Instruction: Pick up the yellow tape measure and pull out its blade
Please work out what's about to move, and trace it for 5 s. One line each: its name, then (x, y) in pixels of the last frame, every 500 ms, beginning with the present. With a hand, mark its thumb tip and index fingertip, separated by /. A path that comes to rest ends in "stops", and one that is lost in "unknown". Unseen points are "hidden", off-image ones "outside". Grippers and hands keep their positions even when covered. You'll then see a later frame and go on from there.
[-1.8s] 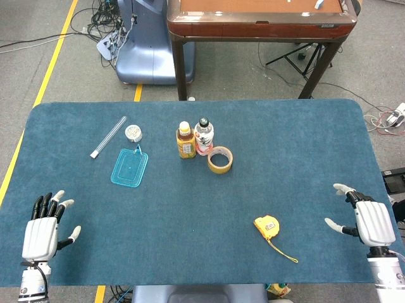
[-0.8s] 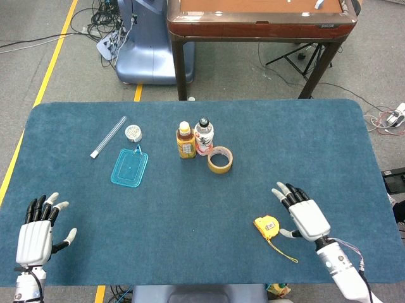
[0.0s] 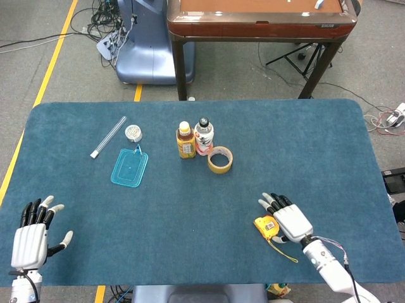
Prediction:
yellow tape measure: (267, 227) (254, 206) (251, 201) (251, 201) (254, 199) (254, 199) (254, 198) (254, 198) (254, 199) (253, 202) (245, 200)
left robot hand: (72, 232)/(63, 206) (72, 230)/(63, 205) (73, 232)/(65, 206) (72, 232)/(64, 206) (77, 230)/(69, 205) (75, 231)/(67, 206) (74, 232)/(66, 206) (75, 232)/(67, 206) (76, 232)/(68, 206) (77, 231)/(69, 206) (86, 224)/(79, 198)
right robot hand: (273, 238)/(259, 201) (262, 215)/(250, 179) (260, 220)/(247, 183) (254, 213)/(244, 176) (265, 207)/(258, 170) (261, 207)/(254, 170) (256, 209)/(248, 175) (254, 212)/(245, 185) (255, 214)/(246, 189) (254, 215)/(247, 191) (245, 211)/(240, 189)

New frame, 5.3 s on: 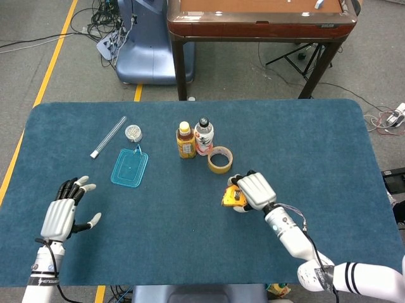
yellow tape measure: (235, 196) (206, 193) (188, 194) (181, 194) (176, 194) (173, 194) (171, 195) (170, 196) (170, 195) (172, 195) (174, 194)
left robot hand: (100, 214)/(95, 186) (132, 205)/(122, 168) (146, 204)/(136, 167) (155, 205)/(146, 167) (162, 207)/(153, 169) (164, 206)/(155, 169) (164, 205)/(155, 168) (164, 204)/(155, 168) (164, 204)/(154, 167) (163, 202)/(153, 167) (160, 201)/(149, 166)
right robot hand: (234, 208)/(228, 184) (206, 206)/(202, 181) (187, 206)/(185, 181) (179, 206)/(178, 181) (174, 206)/(173, 182) (171, 206)/(170, 182) (169, 207)/(168, 183) (168, 208)/(167, 184) (168, 207)/(167, 183) (169, 206)/(169, 183) (171, 206)/(171, 182)

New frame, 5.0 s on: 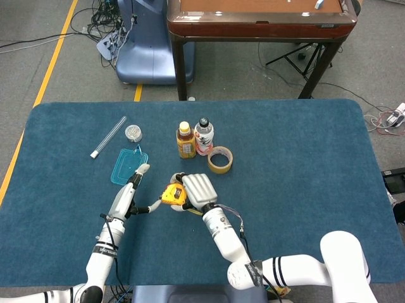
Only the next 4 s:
yellow tape measure: (174, 194) (176, 194) (178, 194) (180, 194) (181, 193) (183, 191) (195, 189) (218, 190) (234, 191)
left robot hand: (160, 201)/(149, 166) (158, 198)/(146, 164) (153, 195)/(139, 162) (147, 193)/(143, 172) (142, 189)/(142, 181) (142, 190)/(142, 186) (132, 188)/(132, 185) (116, 188)/(116, 184) (107, 189)/(108, 186)
right robot hand: (171, 206)/(171, 182) (173, 206)/(173, 182) (175, 206)/(175, 182) (177, 205)/(177, 182) (178, 204)/(178, 181) (180, 202)/(180, 179) (193, 201)/(192, 178) (216, 201)/(214, 178) (232, 203)/(230, 179)

